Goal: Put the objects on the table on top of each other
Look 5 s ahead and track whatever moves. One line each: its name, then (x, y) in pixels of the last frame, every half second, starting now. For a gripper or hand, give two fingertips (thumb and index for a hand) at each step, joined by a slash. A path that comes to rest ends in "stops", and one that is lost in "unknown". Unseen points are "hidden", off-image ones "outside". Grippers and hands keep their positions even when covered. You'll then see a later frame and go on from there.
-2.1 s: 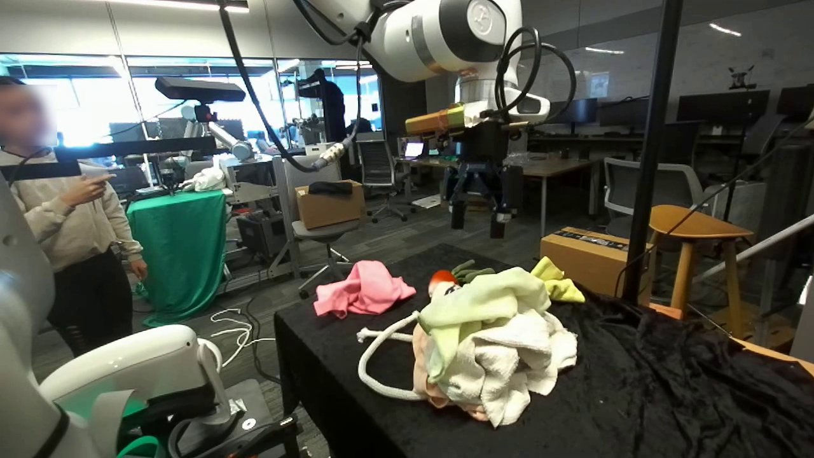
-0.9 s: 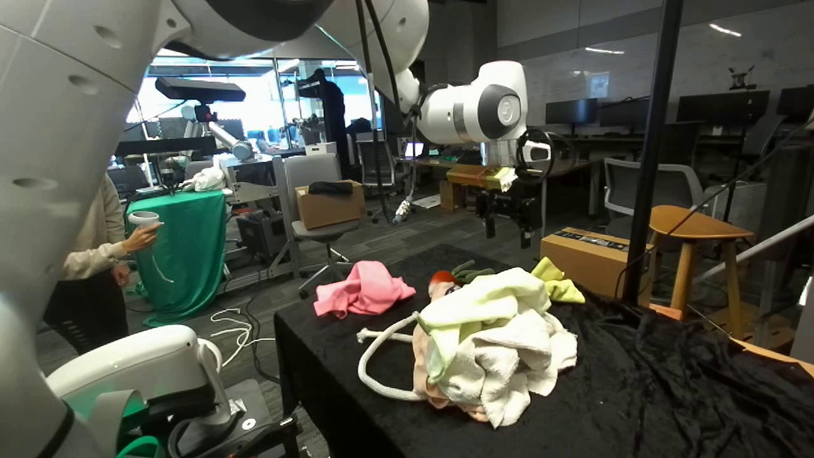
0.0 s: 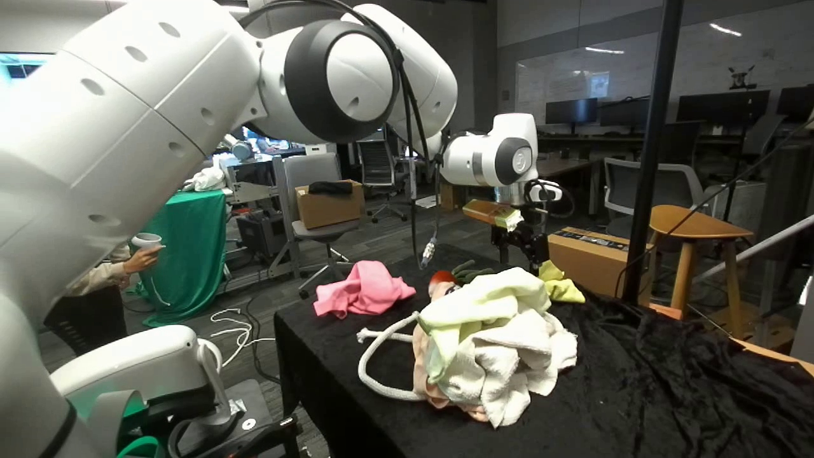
yellow cloth: (549, 282) (549, 284) (549, 285) (549, 284) (544, 271) (500, 246) (479, 249) (460, 255) (444, 266) (430, 284) (417, 299)
hand on the left: (153, 248)/(163, 248) (149, 256)/(158, 254) (144, 261)/(153, 260) outside outside outside outside (120, 190)/(131, 191) (122, 188)/(133, 189) (127, 185)/(137, 186) (131, 183)/(141, 184)
hand on the right: (118, 282)/(123, 288) outside (121, 281)/(126, 288) (123, 281)/(128, 289) (135, 275)/(140, 281) stops
gripper: (535, 277)/(507, 265) (544, 293)/(516, 280) (544, 291)/(529, 283) (536, 286)/(533, 284) (527, 257)/(524, 256) (486, 216)/(483, 216) (453, 203)/(449, 203) (441, 221)/(436, 221) (447, 237)/(437, 237) (463, 236)/(434, 235) (453, 222)/(420, 221)

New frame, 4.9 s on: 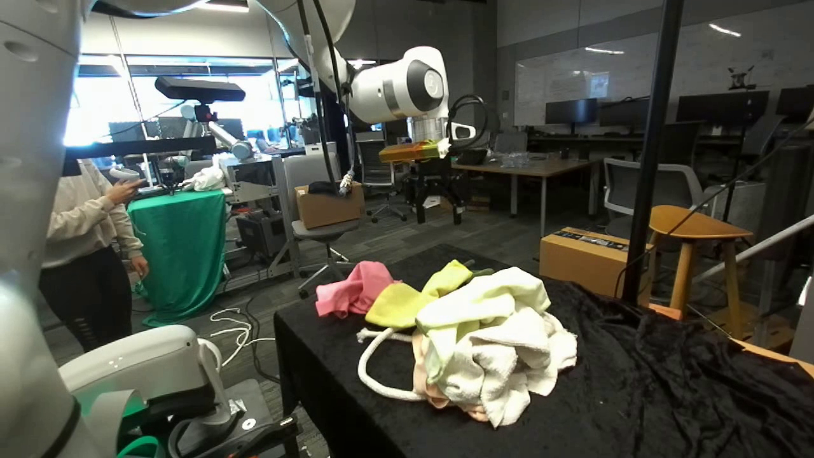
pink cloth: (362, 290) (362, 290) (362, 290) (362, 290) (362, 290) (362, 290) (362, 291) (361, 293) (361, 294) (367, 286) (397, 261)
hand on the left: (131, 182)/(141, 183) (130, 188)/(140, 191) (130, 187)/(141, 191) (131, 197)/(143, 200) (132, 207)/(143, 209) (130, 215)/(140, 215) (130, 220)/(139, 219) outside outside outside outside
gripper: (458, 223)/(424, 223) (412, 222)/(382, 222) (376, 242)/(348, 238) (360, 246)/(332, 239) (363, 255)/(337, 245) (371, 264)/(345, 254) (378, 276)/(352, 266) (385, 284)/(360, 277) (381, 287)/(370, 284) (386, 271)/(384, 271) (417, 232)/(415, 231)

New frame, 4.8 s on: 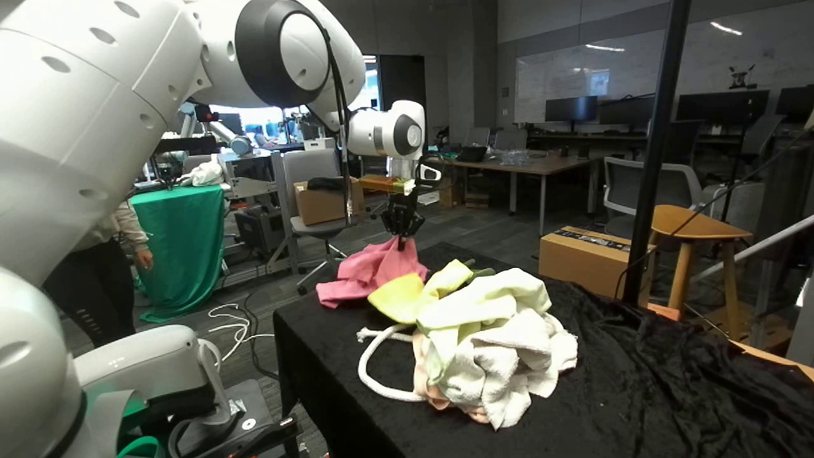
pink cloth: (378, 272) (425, 244) (460, 221) (493, 206) (501, 205) (492, 226) (477, 254) (462, 262) (462, 270) stops
hand on the left: outside (125, 173)/(134, 173) (118, 165)/(127, 165) (118, 159)/(127, 161) (118, 169)/(128, 169) (112, 192)/(123, 191) (108, 199)/(120, 197) (105, 192)/(118, 190) (89, 171)/(103, 170) (35, 138)/(47, 140) (9, 112)/(22, 116)
gripper: (402, 249)/(400, 249) (444, 210)/(442, 209) (485, 182)/(483, 181) (515, 161)/(514, 161) (520, 147)/(519, 146) (506, 187)/(504, 186) (490, 231)/(488, 230) (481, 239)/(471, 232) (480, 229)/(455, 220) (460, 189)/(426, 183) (422, 150)/(386, 148)

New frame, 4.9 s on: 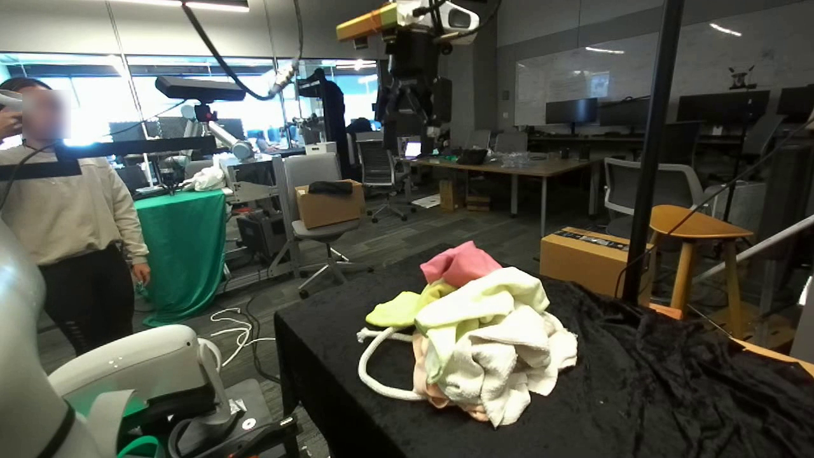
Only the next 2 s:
gripper: (428, 153)/(392, 151) (392, 142)/(358, 141) (397, 162)/(368, 155) (420, 190)/(394, 174) unknown

